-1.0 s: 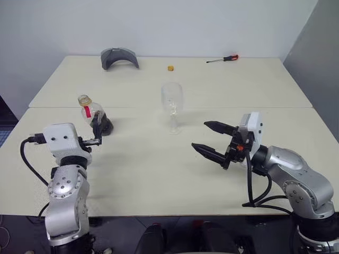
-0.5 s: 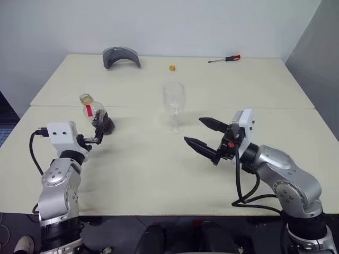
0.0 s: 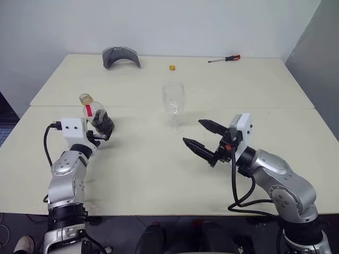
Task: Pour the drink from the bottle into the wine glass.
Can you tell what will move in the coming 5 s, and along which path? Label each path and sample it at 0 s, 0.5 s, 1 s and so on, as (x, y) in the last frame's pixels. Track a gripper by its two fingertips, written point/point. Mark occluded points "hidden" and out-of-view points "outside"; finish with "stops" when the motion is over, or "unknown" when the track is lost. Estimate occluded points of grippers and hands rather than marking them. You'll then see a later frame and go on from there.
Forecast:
plastic bottle with red label: (98, 115) (98, 115) (103, 113) (111, 104) (123, 81) (134, 63) (138, 68) stops
left gripper: (112, 124)/(81, 125) (110, 110)/(82, 112) (116, 108)/(91, 110) (118, 100)/(101, 100) (132, 82)/(115, 75) (139, 71)/(127, 55) (136, 75)/(131, 56) (135, 75)/(131, 56) (134, 76)/(133, 57) (132, 75)/(133, 57) (132, 73)/(134, 54)
right gripper: (198, 121)/(183, 138) (197, 119)/(180, 137) (197, 116)/(180, 133) (194, 112)/(179, 132) (191, 100)/(178, 122) (193, 83)/(179, 101) (189, 79)/(175, 95) (186, 78)/(172, 94) (185, 80)/(170, 96) stops

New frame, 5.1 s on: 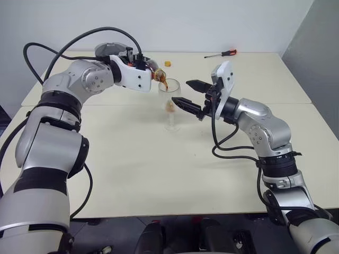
plastic bottle with red label: (138, 67) (138, 65) (138, 62) (137, 61) (137, 59) (138, 58) (138, 58) (135, 53) (133, 47) (106, 65) (91, 103)
left gripper: (132, 72)/(135, 54) (131, 70)/(135, 52) (131, 68)/(136, 50) (131, 67)/(136, 49) (131, 65)/(136, 47) (131, 64)/(137, 47) (132, 64)/(137, 47) (136, 57)/(131, 44) (139, 49)/(125, 41) (116, 63)/(96, 62) (98, 99)/(80, 102)
right gripper: (185, 82)/(171, 98) (186, 82)/(172, 98) (186, 82)/(172, 98) (185, 83)/(171, 98) (185, 82)/(172, 98) (186, 81)/(172, 98) (186, 81)/(173, 98) (188, 85)/(175, 102) (190, 88)/(176, 106) (192, 112)/(181, 133) (193, 126)/(183, 150)

